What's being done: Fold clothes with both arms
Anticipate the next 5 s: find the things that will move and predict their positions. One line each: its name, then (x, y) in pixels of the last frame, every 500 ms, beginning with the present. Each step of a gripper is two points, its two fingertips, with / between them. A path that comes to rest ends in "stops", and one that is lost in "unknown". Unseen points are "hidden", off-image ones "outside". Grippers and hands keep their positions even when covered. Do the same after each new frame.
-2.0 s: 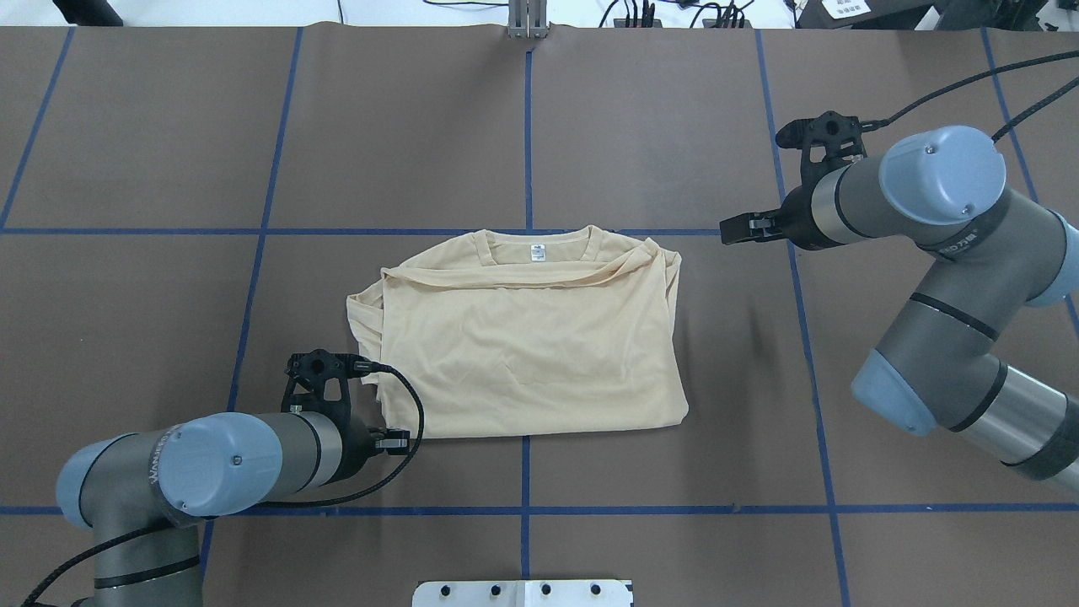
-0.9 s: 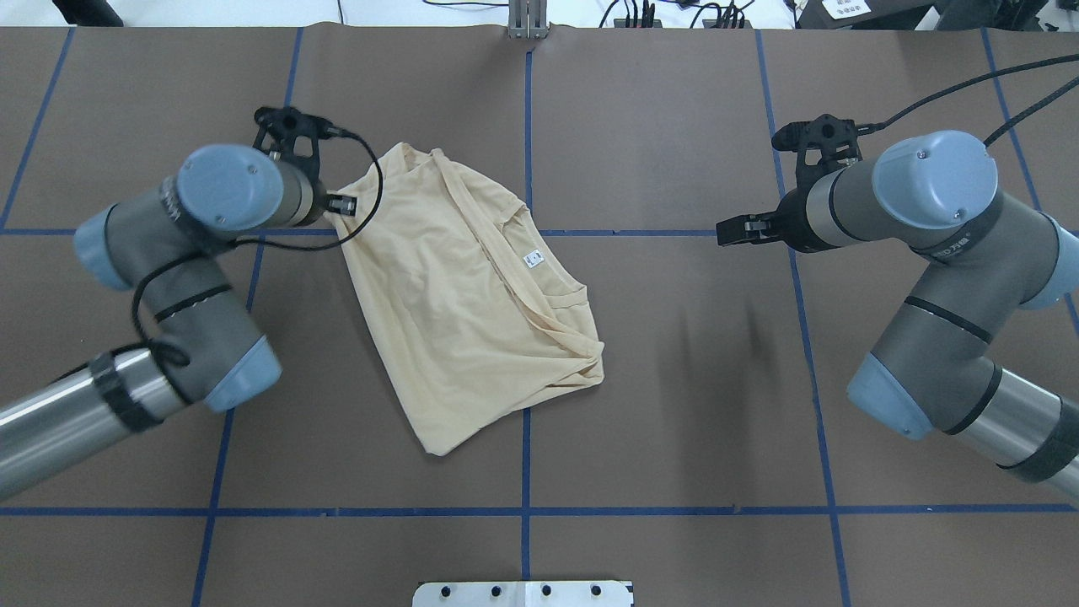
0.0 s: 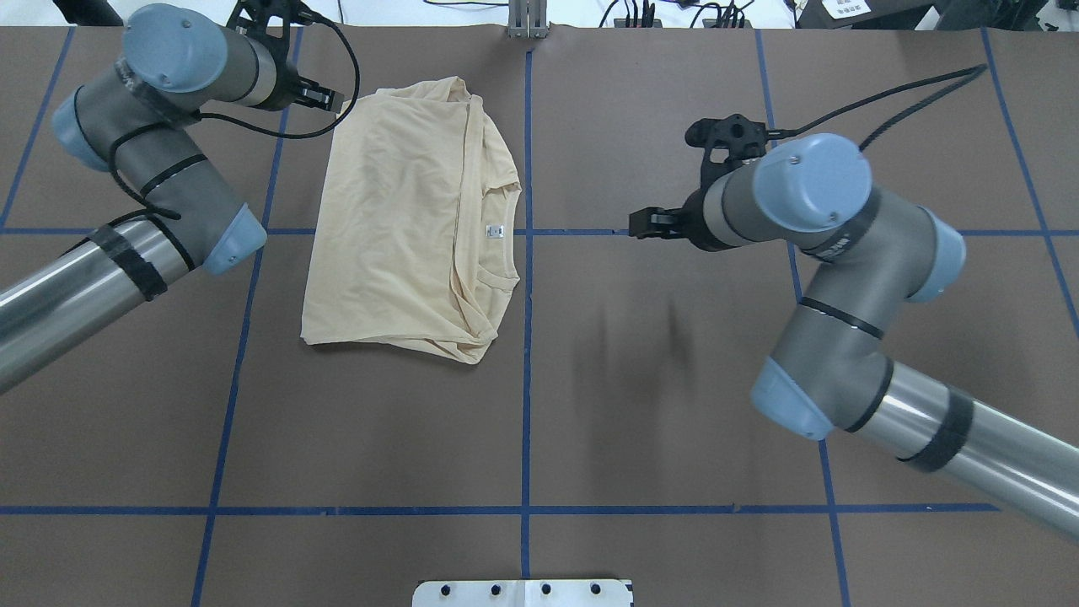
cream T-shirt: (411, 223) (411, 223) (411, 223) (411, 223) (411, 223) (411, 223) (411, 223) (411, 223) (416, 226) (446, 245) (475, 264)
robot's left gripper: (295, 89)/(333, 102) (257, 104)/(313, 124) (248, 111)/(305, 131) (247, 113)/(303, 133) stops
robot's right gripper: (645, 233)/(706, 235) (526, 242)/(583, 255) (497, 269)/(528, 276) (503, 272)/(529, 276) (505, 275)/(531, 279) (496, 280)/(521, 284) (499, 286)/(520, 289) (507, 287)/(508, 287) (555, 299)/(556, 299) (604, 332)/(605, 332) (600, 344)/(602, 344)

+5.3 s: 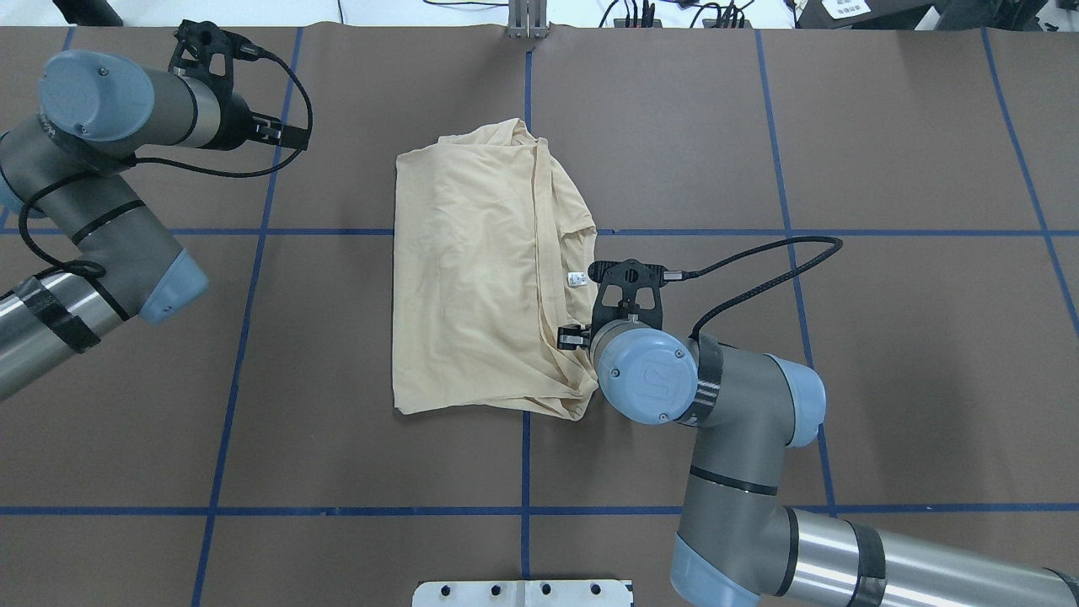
robot's right gripper: (592, 333)/(614, 334) (543, 309)/(605, 308) (520, 335)/(573, 328) (541, 342)/(572, 332) (547, 343)/(573, 333) (574, 340)/(576, 339) (611, 352)/(620, 348) (582, 337)/(630, 320) (562, 295)/(620, 277) (567, 292)/(624, 274) (575, 278)/(631, 259)

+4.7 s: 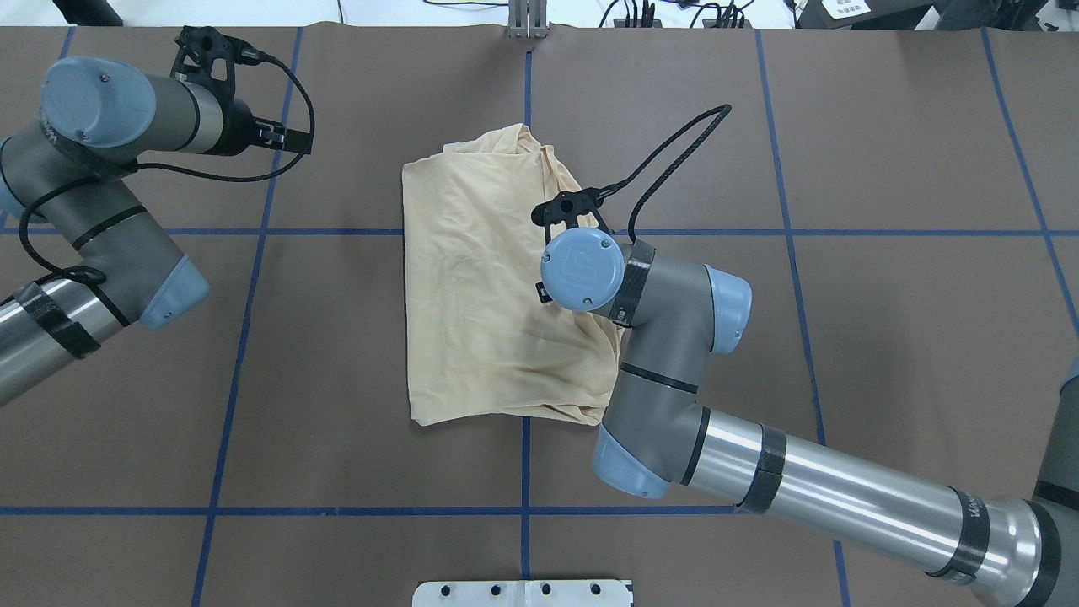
robot's left gripper: (252, 127)/(308, 143) (258, 133)/(313, 149) (259, 135)/(314, 151) (259, 135)/(315, 152) (260, 136)/(315, 152) (260, 136)/(315, 153) (262, 138)/(317, 155) (267, 141)/(322, 157) (318, 181)/(374, 189) (370, 303)/(430, 303) (388, 385)/(450, 382)
robot's right gripper: (567, 290)/(623, 271) (591, 268)/(647, 248) (634, 247)/(689, 225) (561, 211)/(619, 198) (544, 215)/(600, 204) (549, 221)/(604, 208) (579, 204)/(632, 187) (639, 186)/(693, 166) (625, 199)/(687, 187) (615, 271)/(679, 269) (607, 293)/(672, 294)

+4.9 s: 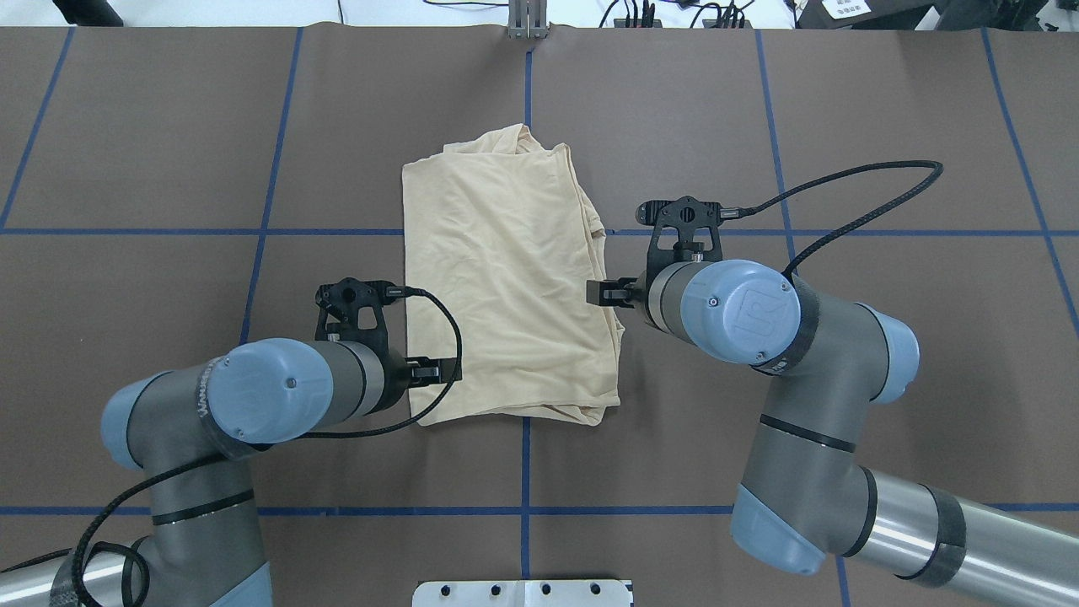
robot's left gripper: (386, 375)/(450, 372) (406, 390)/(434, 389) (405, 395)/(429, 393) (408, 398)/(433, 397) (411, 408)/(436, 407) (411, 409)/(436, 408) (411, 409)/(434, 408) (421, 415)/(427, 415) stops
robot's right gripper: (606, 291)/(671, 292) (607, 295)/(672, 295) (607, 296)/(672, 296) (607, 296)/(672, 297) (607, 297)/(671, 297) (607, 297)/(671, 297) (606, 298)/(671, 298) (605, 301)/(670, 301) (595, 319)/(660, 321) (581, 360)/(634, 373) (578, 383)/(617, 402)

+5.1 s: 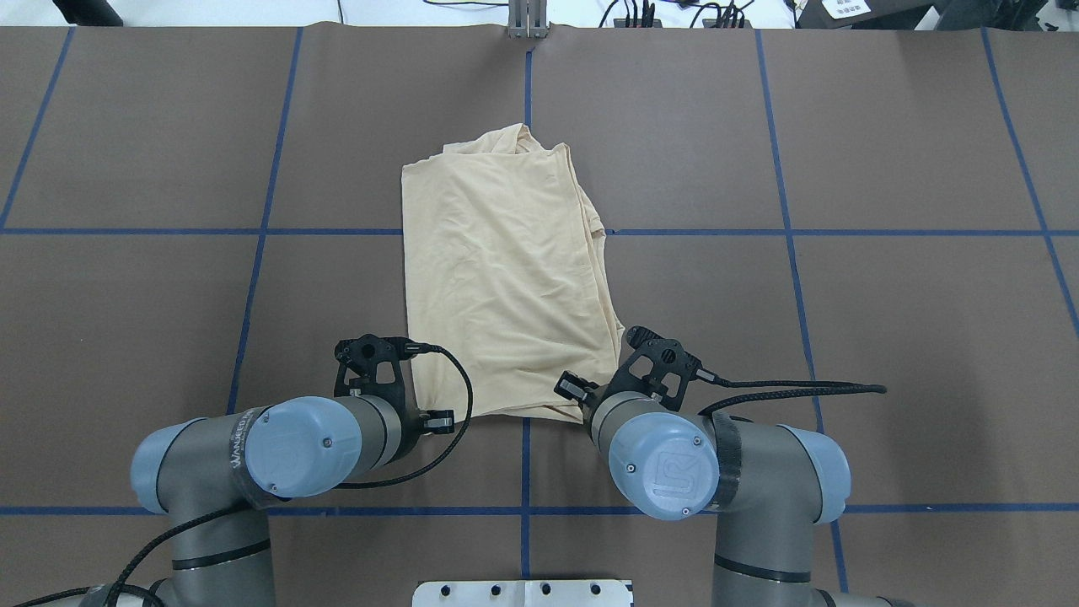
cream T-shirt: (507, 282) (507, 282) (507, 282) (507, 282) (507, 282) (508, 282) (510, 287) (516, 360) (518, 383) (516, 366) (515, 339)
robot's left gripper: (425, 417)/(426, 417) (426, 417)/(428, 417) (427, 417)/(428, 417) (427, 417)/(428, 417) (427, 417)/(429, 417) (428, 417)/(429, 417) (436, 418)/(437, 418) (415, 469)/(416, 469) (402, 487)/(404, 487) (422, 453)/(423, 453) (412, 333)/(413, 333)
robot's right gripper: (580, 387)/(613, 406) (576, 393)/(609, 414) (576, 399)/(608, 420) (572, 400)/(596, 416) (571, 393)/(588, 404) (581, 395)/(584, 397) (577, 400)/(580, 402) (590, 472)/(594, 474) (599, 483)/(603, 485) (588, 410)/(591, 411) (587, 285)/(590, 287)

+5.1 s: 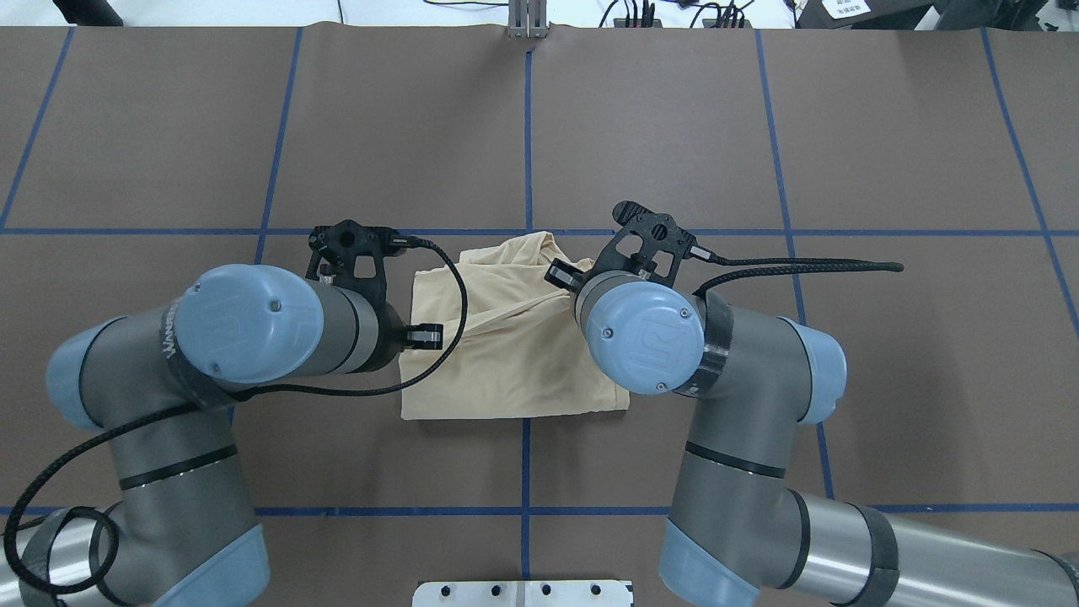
cream T-shirt: (514, 332) (503, 315) (502, 305) (501, 297) stops
robot's left gripper: (412, 310)/(413, 310) (413, 250)/(414, 250) (412, 230)/(413, 230) (410, 224)/(416, 224) (365, 202)/(411, 212) (251, 194)/(310, 216) outside/(59, 183) outside outside outside outside
robot's right gripper: (583, 276)/(587, 278) (562, 259)/(565, 261) (563, 240)/(565, 242) (569, 231)/(576, 235) (576, 201)/(623, 215) (701, 185)/(767, 190) (972, 181)/(1038, 168) outside outside outside outside

